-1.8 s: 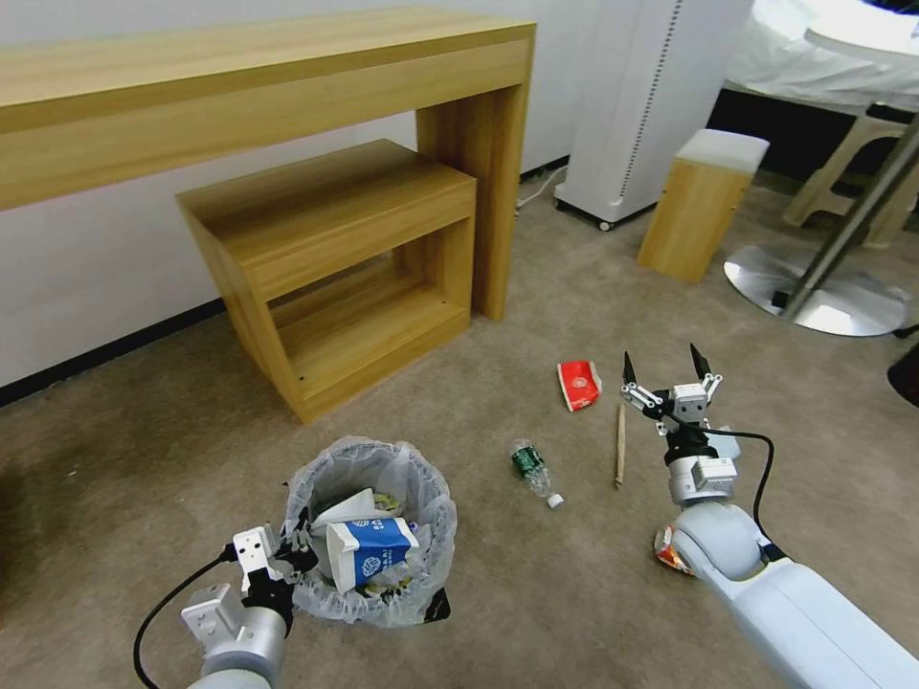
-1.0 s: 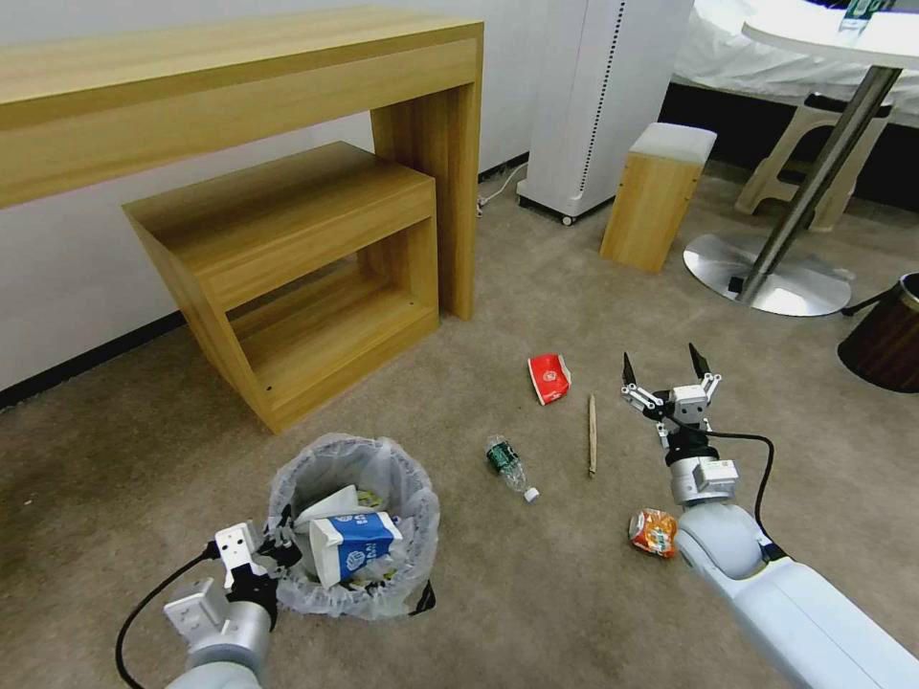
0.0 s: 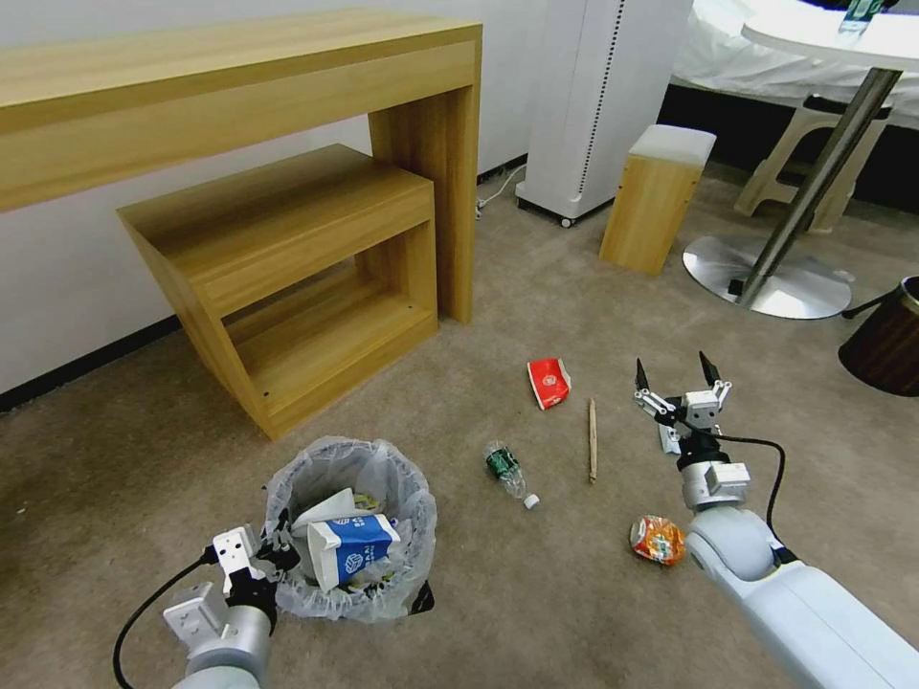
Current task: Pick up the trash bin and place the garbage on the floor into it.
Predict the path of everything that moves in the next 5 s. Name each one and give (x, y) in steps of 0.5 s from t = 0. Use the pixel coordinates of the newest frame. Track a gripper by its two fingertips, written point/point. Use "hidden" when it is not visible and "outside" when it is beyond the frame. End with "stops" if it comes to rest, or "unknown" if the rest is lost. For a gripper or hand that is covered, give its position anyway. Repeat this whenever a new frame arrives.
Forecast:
trash bin with plastic liner: (350, 531) (352, 528) (354, 526) (359, 521) (362, 522) (365, 525) (362, 524) (367, 525) stops
robot's left gripper: (283, 512)/(284, 512) (286, 515)/(287, 514) (287, 514)/(288, 514) (291, 513)/(291, 513) (297, 509)/(298, 509) (302, 506)/(303, 506) (300, 509)/(301, 508) (301, 510)/(302, 509) stops
robot's right gripper: (702, 352)/(639, 360) (703, 356)/(639, 364) (700, 355)/(635, 365) (695, 412)/(644, 445) (745, 471)/(692, 503) (774, 520)/(715, 541) (764, 530)/(702, 537) (724, 529)/(667, 532) (718, 534)/(678, 536) (699, 535)/(655, 538) (702, 530)/(664, 534)

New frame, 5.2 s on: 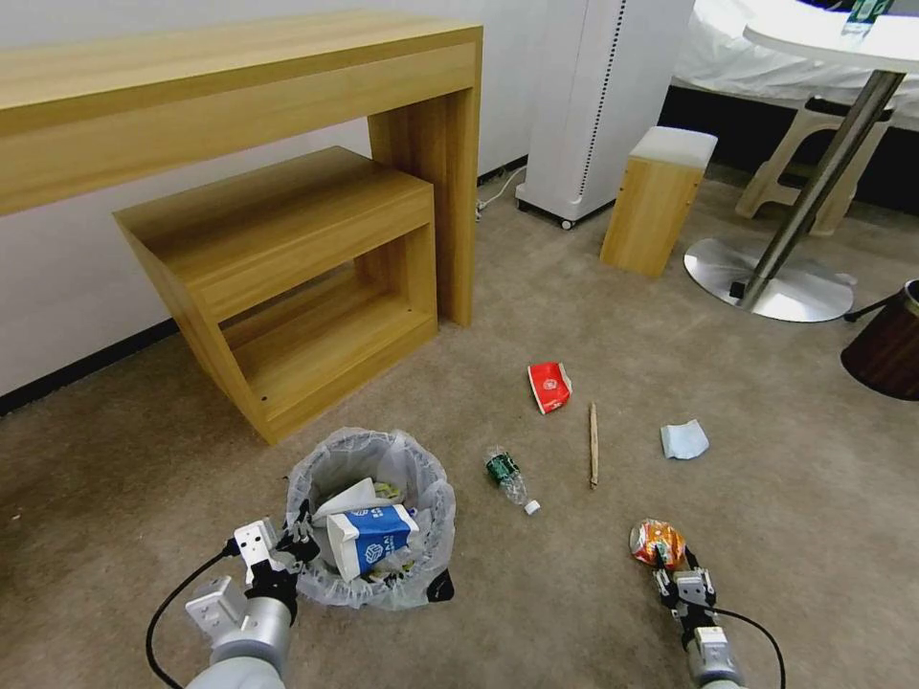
crushed orange can: (658, 544) (651, 539) (618, 516) (561, 482) (500, 442) (438, 417) (387, 454) (383, 477) (379, 483) (390, 489) (395, 490)
robot's right gripper: (704, 537)/(676, 540) (690, 549)/(680, 550) (674, 549)/(669, 550) (674, 546)/(668, 546) (646, 517)/(641, 518) (589, 488)/(585, 492) (556, 407)/(553, 412) (503, 389)/(500, 394) (443, 420)/(439, 424) (430, 429)/(401, 457) (436, 456)/(388, 492)

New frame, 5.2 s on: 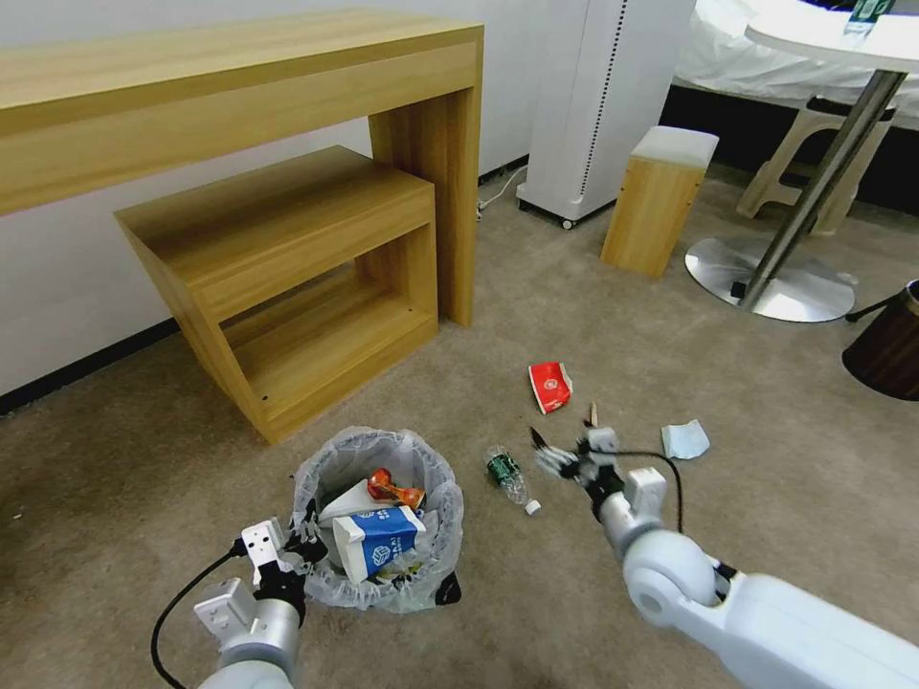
clear plastic bottle with green label: (510, 478) (510, 478) (510, 478) (510, 478) (510, 478) (507, 478) (507, 476) (498, 436) (433, 387) (402, 393) (387, 421)
robot's right gripper: (433, 460)/(384, 494) (433, 462)/(383, 490) (442, 429)/(396, 453) (552, 400)/(511, 408) (606, 477)/(573, 482) (565, 483)/(544, 493) (538, 492)/(528, 499) (532, 500)/(523, 507) (529, 501)/(519, 507) (521, 451)/(511, 460) (437, 422)/(427, 435)

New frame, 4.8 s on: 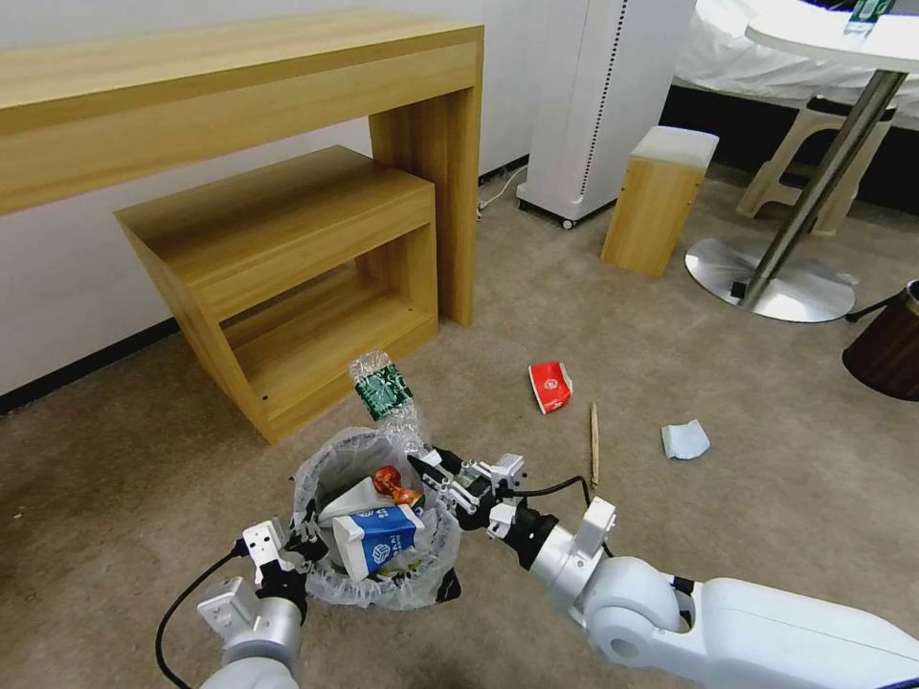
clear plastic bottle with green label: (391, 405) (381, 445) (383, 471) (384, 487) (384, 494) (386, 499) (393, 495) (397, 492) (397, 501) (397, 501) (397, 494)
robot's right gripper: (474, 409)/(465, 423) (431, 446)/(418, 455) (419, 491)/(407, 501) (419, 521)/(407, 531) (417, 532)/(405, 541) (416, 537)/(400, 548) (426, 531)/(382, 561) (424, 472)/(374, 498) (451, 396)/(400, 413) (582, 353)/(530, 358) (706, 358)/(640, 362)

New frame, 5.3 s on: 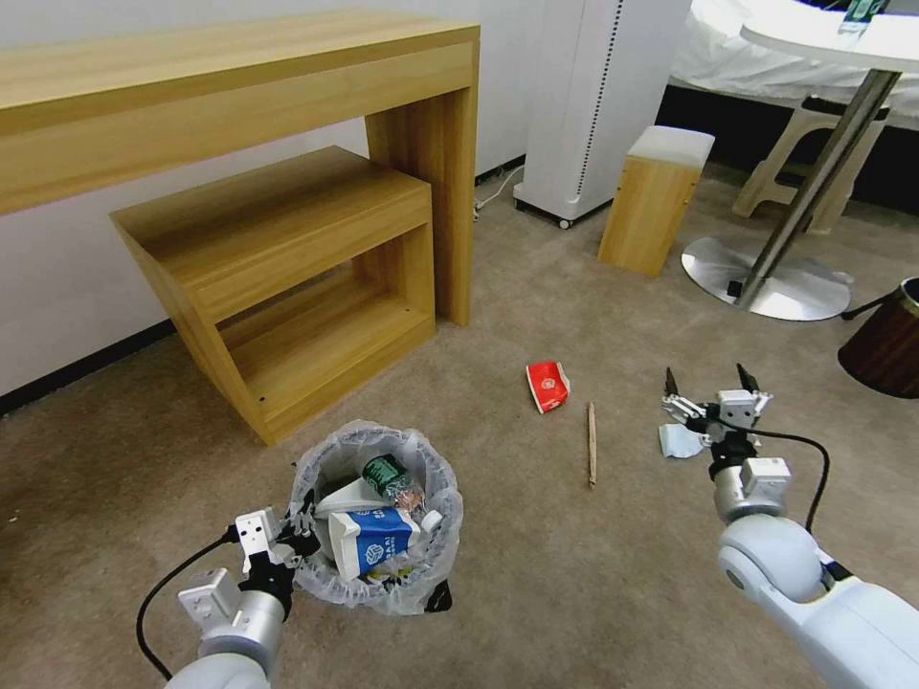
trash bin with plastic liner: (376, 518) (374, 517) (370, 527) (354, 536) (348, 536) (351, 536) stops
crushed orange can: (398, 488) (397, 487) (394, 497) (380, 504) (375, 503) (378, 503) stops
clear plastic bottle with green label: (398, 489) (398, 487) (396, 496) (384, 504) (379, 504) (381, 504) stops
wooden stick: (592, 445) (557, 436) (543, 432) (543, 432) (543, 432) (543, 436) (546, 457) (549, 475) (551, 488) (553, 501) (553, 504)
robot's left gripper: (313, 496)/(314, 495) (311, 493)/(311, 493) (309, 494)/(309, 494) (295, 497)/(295, 497) (290, 495)/(290, 495) (294, 497)/(295, 496) (295, 499)/(295, 499) stops
robot's right gripper: (746, 370)/(674, 373) (751, 378)/(678, 383) (744, 377)/(671, 384) (729, 382)/(659, 390) (726, 380)/(655, 389) (733, 379)/(662, 389) (733, 377)/(664, 386) (732, 374)/(663, 383) (732, 374)/(662, 384) (725, 382)/(657, 389) (678, 423)/(621, 423)

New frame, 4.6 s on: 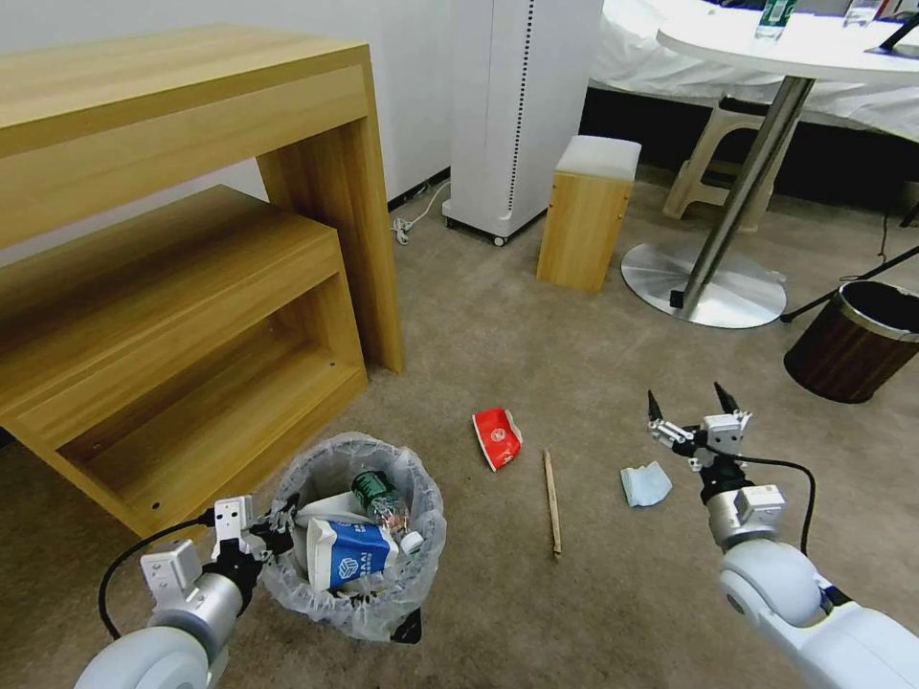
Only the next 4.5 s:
trash bin with plastic liner: (353, 538) (355, 541) (353, 544) (357, 542) (361, 539) (365, 535) (368, 532) stops
robot's right gripper: (717, 386)/(650, 394) (657, 448)/(604, 444) (619, 509)/(568, 506) (591, 519)/(546, 525) (588, 522)/(547, 531) (585, 521)/(553, 531) (574, 520)/(569, 521) (575, 521)/(573, 521) (588, 519)/(562, 530) (586, 523)/(567, 532)

